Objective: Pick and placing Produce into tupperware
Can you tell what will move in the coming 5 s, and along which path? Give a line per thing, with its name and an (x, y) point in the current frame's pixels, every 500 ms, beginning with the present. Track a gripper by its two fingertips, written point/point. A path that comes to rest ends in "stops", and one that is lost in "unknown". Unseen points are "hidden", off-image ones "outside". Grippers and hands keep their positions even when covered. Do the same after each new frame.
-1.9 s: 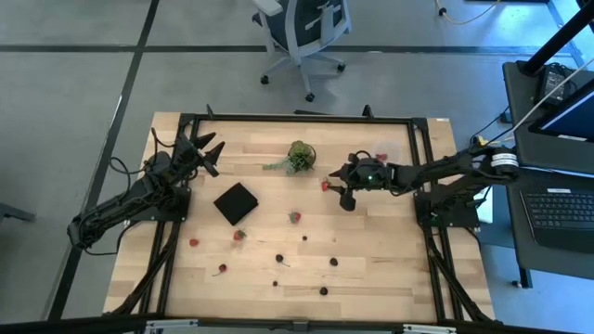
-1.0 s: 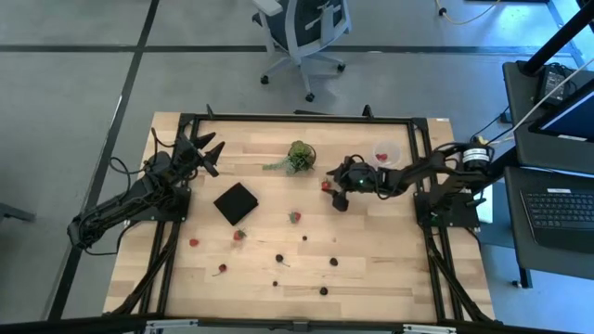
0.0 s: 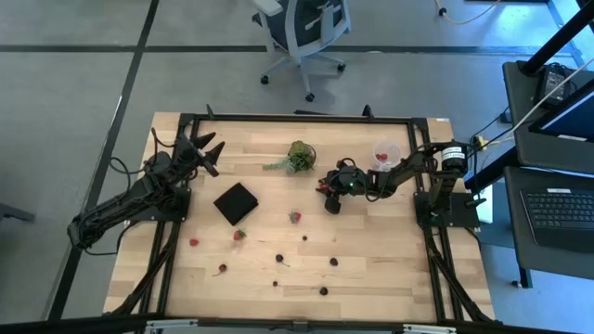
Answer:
red strawberry: (323, 186) (332, 173) (355, 152) hidden hidden hidden hidden hidden (383, 163) stops
robot's right gripper: (318, 190)/(321, 183) (326, 176)/(329, 169) (363, 147)/(369, 143) (380, 152)/(387, 149) (380, 156)/(389, 153) (380, 156)/(387, 153) (374, 151)/(381, 147) (348, 191)/(350, 185) (339, 232)/(337, 224) (330, 250)/(327, 237) (334, 269)/(330, 251)

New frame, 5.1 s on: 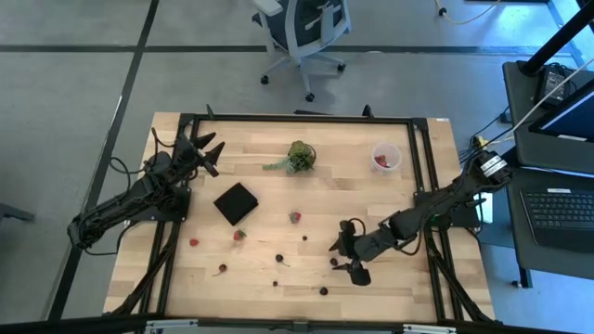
robot's right gripper: (334, 269)/(330, 252) (333, 268)/(331, 251) (333, 261)/(333, 252) (332, 255)/(331, 248) (345, 204)/(347, 198) (389, 162)/(395, 159) (387, 155)/(392, 152) (385, 156)/(390, 154) stops

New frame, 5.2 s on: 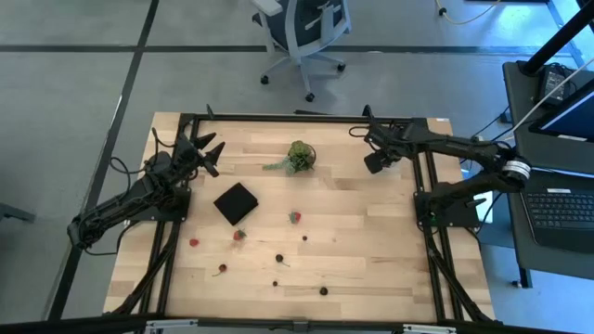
blackberry: (323, 290) (323, 290) (323, 290) (323, 290) (323, 290) (324, 290) (325, 290) (325, 289) (326, 289) (325, 287) (326, 267)
robot's right gripper: (383, 158)/(391, 153) (340, 186)/(342, 178) (333, 244)/(329, 233) (319, 282)/(314, 271) (322, 299)/(317, 290) (324, 297)/(320, 290) (324, 295)/(321, 287) (324, 295)/(320, 287) (325, 297)/(320, 286) (324, 294)/(321, 287) (322, 279)/(320, 272)

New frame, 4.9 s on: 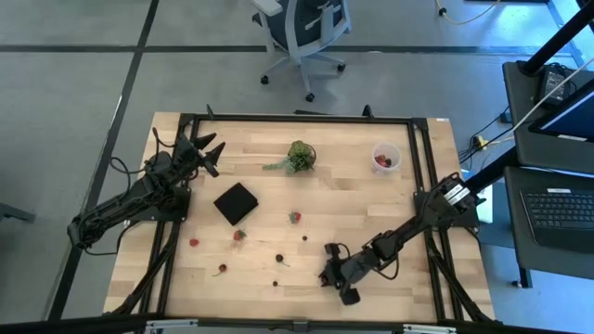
blackberry: (324, 279) (336, 218) (343, 181) hidden hidden hidden hidden hidden hidden hidden hidden
robot's right gripper: (322, 285)/(319, 278) (326, 228)/(327, 221) (366, 159)/(371, 155) (384, 151)/(390, 149) (387, 155)/(394, 152) (386, 157)/(392, 154) (385, 158)/(390, 155) (384, 158)/(390, 155) (384, 157)/(390, 154) (383, 157)/(390, 154) (386, 163)/(392, 160)

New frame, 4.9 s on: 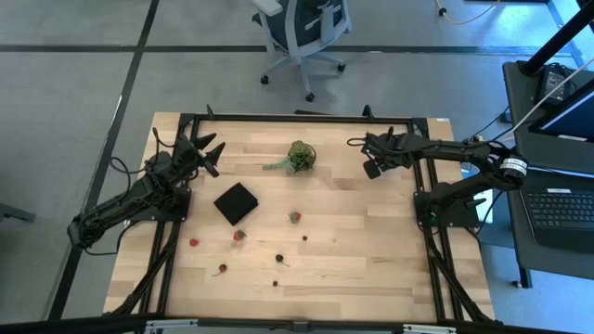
small blueberry: (304, 238) (304, 238) (304, 238) (304, 238) (304, 238) (304, 238) (304, 238) (304, 238) (304, 236) (305, 230) (334, 195)
robot's right gripper: (385, 161)/(391, 158) (384, 163)/(391, 160) (382, 159)/(389, 155) (340, 161)/(345, 155) (318, 212)/(319, 202) (323, 228)/(322, 218) (305, 239)/(304, 230) (301, 243)/(301, 234) (302, 238)/(302, 234) (301, 235)/(301, 232) (329, 195)/(329, 192)

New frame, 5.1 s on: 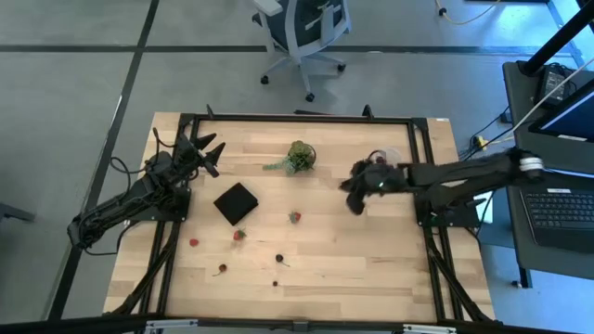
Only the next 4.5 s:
small blueberry: (342, 186) hidden hidden hidden hidden (387, 163) hidden hidden hidden hidden
robot's left gripper: (216, 135)/(224, 143) (216, 135)/(224, 143) (216, 135)/(224, 143) (216, 135)/(224, 143) (216, 135)/(224, 143) (216, 135)/(224, 143) (216, 135)/(224, 143) (233, 168)/(232, 183) (247, 181)/(247, 196) (274, 195)/(275, 210)
robot's right gripper: (340, 187)/(341, 185) (377, 164)/(380, 163) (386, 161)/(389, 160) (386, 163)/(389, 162) (384, 163)/(388, 161) (374, 144)/(379, 142) (350, 177)/(352, 172) (352, 195)/(352, 189) (352, 187)/(353, 182) (352, 180)/(354, 175)

